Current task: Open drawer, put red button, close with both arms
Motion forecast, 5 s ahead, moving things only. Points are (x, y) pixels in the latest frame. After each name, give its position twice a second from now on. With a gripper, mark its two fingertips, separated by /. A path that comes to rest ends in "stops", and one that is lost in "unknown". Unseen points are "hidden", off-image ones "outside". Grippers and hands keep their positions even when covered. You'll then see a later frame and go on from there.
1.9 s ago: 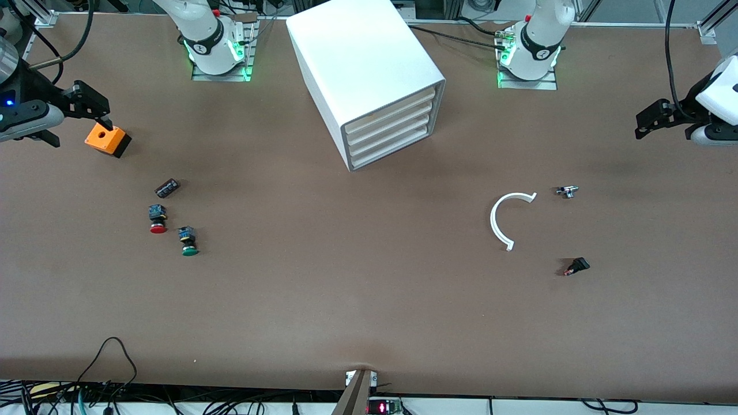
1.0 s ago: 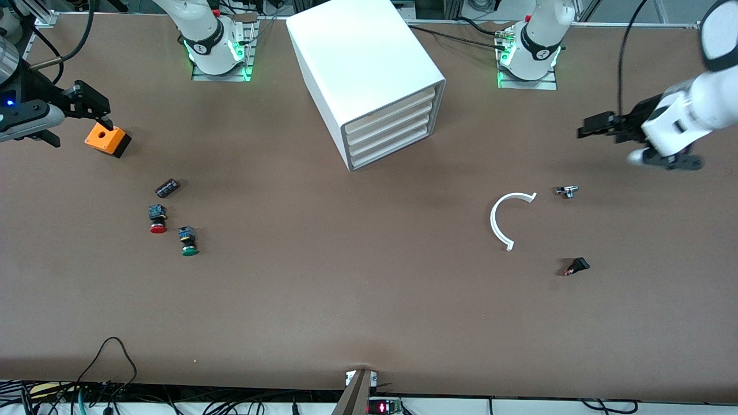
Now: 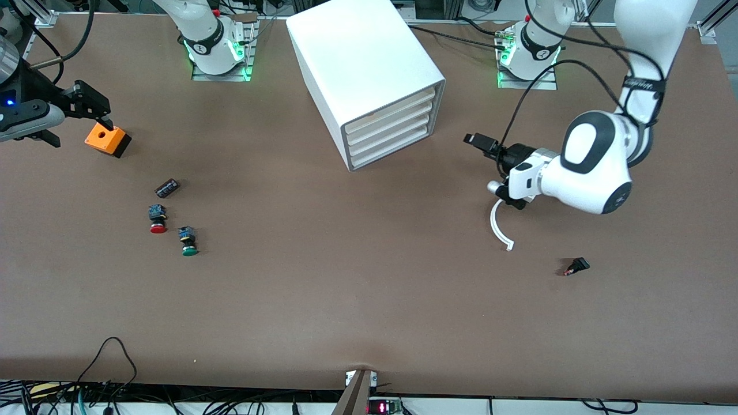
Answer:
white drawer: (371, 81) (371, 81) (371, 81) (371, 81) (373, 84) (379, 98) (389, 119) (395, 129) stops
robot's left gripper: (466, 138)/(485, 152) (432, 133)/(441, 146) (398, 122)/(406, 135) (382, 115)/(387, 123) (383, 117)/(385, 120) (387, 127)/(389, 129) (399, 150)/(401, 153) (412, 166)/(415, 169) (441, 167)/(450, 169) (495, 164)/(519, 174) (516, 179)/(549, 179)
robot's right gripper: (60, 143)/(109, 128) (60, 143)/(109, 128) (66, 149)/(113, 134) (70, 164)/(117, 149) (85, 180)/(128, 165) (114, 202)/(151, 189) (106, 217)/(141, 202) (122, 220)/(152, 207) (139, 221)/(168, 209) (148, 220)/(170, 211) (152, 217)/(164, 212)

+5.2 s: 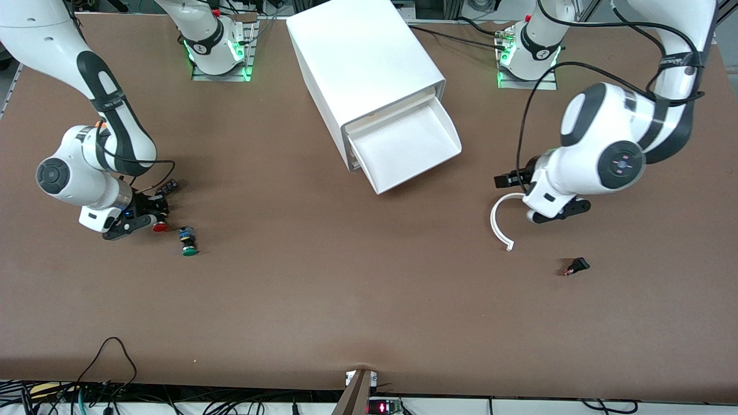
white drawer: (398, 134) (398, 134) (398, 134) (398, 134) (398, 134) (398, 134) (398, 134) (398, 134) (398, 134) (392, 125) (377, 95)
red push button: (159, 217) (193, 213) (227, 209) (298, 189) (372, 163) (383, 158) (389, 155) (393, 153) (392, 153) (387, 145) hidden
robot's left gripper: (500, 180)/(534, 171) (499, 186)/(531, 172) (495, 186)/(528, 172) (495, 186)/(527, 172) (495, 186)/(527, 172) (495, 186)/(527, 172) (494, 187)/(526, 172) (471, 203)/(501, 187) (424, 196)/(451, 179) (406, 179)/(432, 163) (385, 150)/(412, 135)
robot's right gripper: (152, 216)/(165, 211) (161, 217)/(174, 212) (221, 201)/(236, 200) (311, 177)/(326, 178) (372, 152)/(388, 155) (387, 147)/(401, 150) (386, 147)/(403, 151) (358, 159)/(393, 168) (266, 185)/(307, 187) (182, 191)/(224, 190) (83, 170)/(128, 160)

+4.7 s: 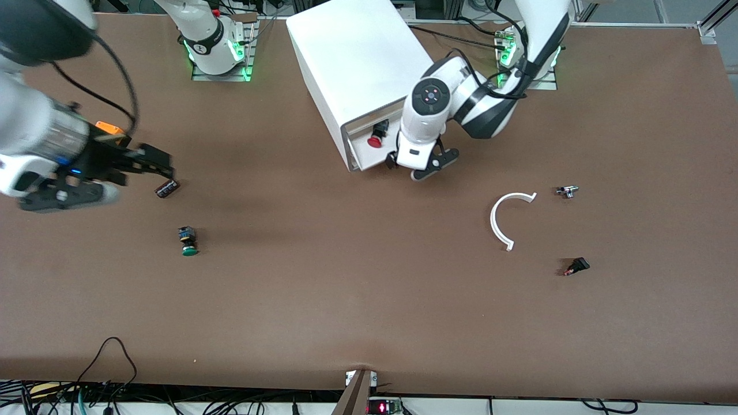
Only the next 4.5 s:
white drawer: (384, 112) (372, 82) stops
robot's left gripper: (397, 165)/(423, 150) (380, 144)/(406, 129) (379, 143)/(406, 128) (419, 177)/(448, 165) (478, 190)/(511, 184) (531, 184)/(567, 180) (588, 164)/(627, 161) (635, 127)/(677, 126) (648, 114)/(696, 112) (648, 113)/(696, 111)
robot's right gripper: (129, 181)/(173, 175) (65, 165)/(109, 153) (67, 157)/(111, 145) (60, 159)/(105, 146) (52, 158)/(100, 145) stops

